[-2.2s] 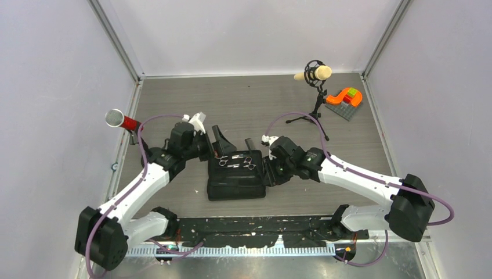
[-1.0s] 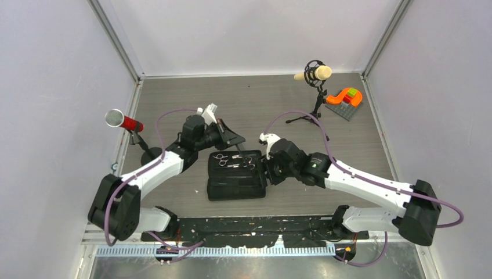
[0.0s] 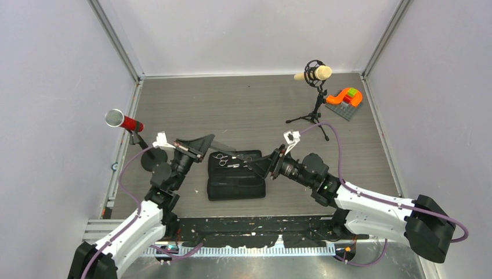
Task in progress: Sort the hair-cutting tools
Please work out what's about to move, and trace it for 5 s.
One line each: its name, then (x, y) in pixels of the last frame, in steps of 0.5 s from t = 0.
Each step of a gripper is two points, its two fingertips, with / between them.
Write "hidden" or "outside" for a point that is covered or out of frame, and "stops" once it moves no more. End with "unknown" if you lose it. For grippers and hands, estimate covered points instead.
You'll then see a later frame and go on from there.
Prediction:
black comb: (232, 152) (231, 152) (251, 161) (259, 181) (262, 192) (258, 193) (256, 193) (257, 191) (248, 190) (244, 189) (243, 189)
robot's left gripper: (211, 134)/(211, 134) (209, 136)/(209, 135) (202, 152)/(210, 149) (210, 190)/(217, 189) (211, 200)/(217, 199) (211, 199)/(217, 198) (201, 189)/(208, 187) (209, 189)/(211, 189) (212, 190)/(214, 190) (214, 188)/(215, 188) (213, 187)/(216, 186)
robot's right gripper: (247, 164)/(253, 160) (251, 160)/(252, 160) (263, 164)/(264, 164) (278, 187)/(279, 187) (282, 194)/(283, 194) (277, 197)/(278, 197) (276, 195)/(277, 195) (273, 194)/(274, 195) (257, 193)/(259, 193) (258, 188)/(269, 187) (255, 161)/(269, 153)

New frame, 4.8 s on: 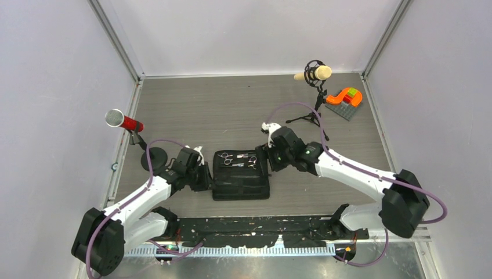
black zippered tool case: (241, 175) (240, 175) (239, 176) (243, 175) (243, 174) (244, 171) (246, 166) stops
black comb: (244, 189) (242, 189) (240, 190) (237, 186) (232, 183) hidden hidden hidden hidden hidden hidden
robot's left gripper: (213, 187)/(215, 187) (208, 185)/(219, 183) (200, 177)/(219, 175) (198, 179)/(216, 173) (210, 180)/(227, 174) (225, 175)/(237, 168) (245, 164)/(256, 159) (250, 168)/(260, 161) (250, 168)/(260, 161) (235, 163)/(248, 158) (230, 179)/(240, 175)
robot's right gripper: (258, 169)/(273, 163) (251, 155)/(260, 148) (247, 156)/(253, 150) (265, 163)/(271, 161) (266, 172)/(272, 173) (259, 173)/(266, 174) (255, 172)/(261, 173) (262, 170)/(269, 171) (257, 168)/(264, 169) (258, 175)/(261, 175) (257, 175)/(260, 175)

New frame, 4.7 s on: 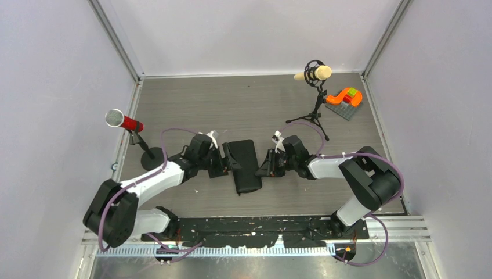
black zippered tool case: (245, 166) (245, 166) (247, 163) (247, 161) (245, 159) (244, 157) (243, 157) (240, 156) stops
robot's left gripper: (228, 172)/(241, 167) (234, 178)/(242, 175) (239, 173)/(239, 173) (241, 169)/(241, 168) (241, 167)/(242, 167) (242, 167)/(242, 167) (241, 167)/(242, 166) (235, 168)/(235, 167) stops
robot's right gripper: (257, 175)/(260, 175) (256, 174)/(259, 175) (258, 169)/(265, 169) (256, 187)/(263, 183) (250, 193)/(257, 189) (245, 188)/(251, 184) (253, 185)/(254, 184) (280, 180)/(281, 180) (262, 189)/(270, 185) (243, 191)/(253, 184) (241, 182)/(249, 178)

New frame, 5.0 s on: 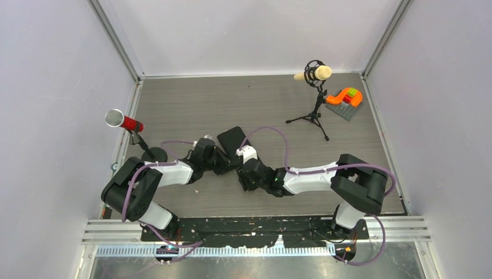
robot's left gripper: (236, 164)/(237, 164) (236, 163)/(236, 163) (234, 163)/(235, 162) (233, 163)/(234, 162) (232, 162)/(233, 161) (213, 156)/(226, 152) (209, 176)/(221, 167) (223, 171)/(227, 167) (226, 169)/(226, 168) stops
robot's right gripper: (241, 182)/(248, 178) (245, 179)/(248, 178) (254, 178)/(255, 177) (260, 175)/(261, 175) (265, 170)/(266, 169) (247, 183)/(247, 183) (233, 184)/(234, 183) (233, 184)/(233, 183) (246, 180)/(247, 180) (268, 170)/(269, 170) (238, 190)/(250, 181)

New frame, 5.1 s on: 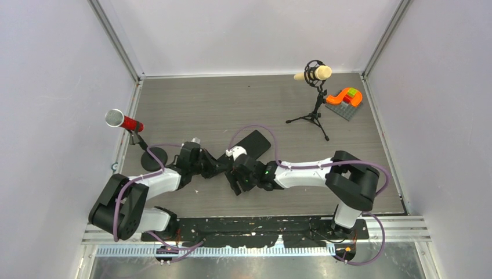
black zippered tool case: (245, 153) (245, 153) (244, 154) (242, 155) (244, 155) (240, 156) (233, 156) (234, 157) (236, 159) (237, 159) (237, 156)
robot's left gripper: (225, 168)/(226, 168) (225, 167)/(225, 167) (224, 167)/(225, 167) (223, 169)/(224, 169) (216, 165)/(224, 161) (203, 169)/(215, 161) (215, 170)/(225, 161) (224, 162)/(225, 162) (225, 163)/(225, 163) (225, 160)/(228, 158) (217, 171)/(228, 164)
robot's right gripper: (234, 189)/(247, 179) (230, 180)/(238, 175) (236, 178)/(237, 177) (260, 166)/(261, 166) (264, 165)/(265, 165) (237, 178)/(238, 178) (234, 179)/(235, 179) (236, 180)/(237, 179) (257, 189)/(258, 188) (258, 186)/(258, 186) (240, 184)/(241, 184)

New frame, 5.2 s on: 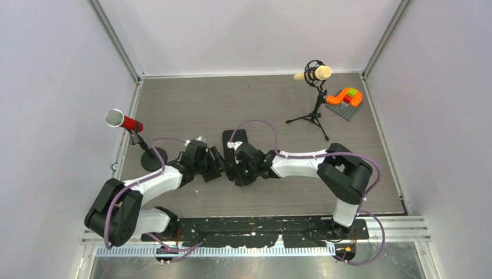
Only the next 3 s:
robot's left gripper: (221, 174)/(230, 168) (227, 172)/(227, 172) (232, 169)/(232, 169) (217, 171)/(228, 168) (159, 142)/(184, 139) (143, 150)/(170, 147) (138, 149)/(165, 145)
robot's right gripper: (238, 184)/(239, 184) (240, 184)/(240, 183) (263, 172)/(264, 172) (275, 158)/(294, 153) (339, 133)/(367, 140) (365, 144)/(392, 156) (363, 143)/(390, 155)

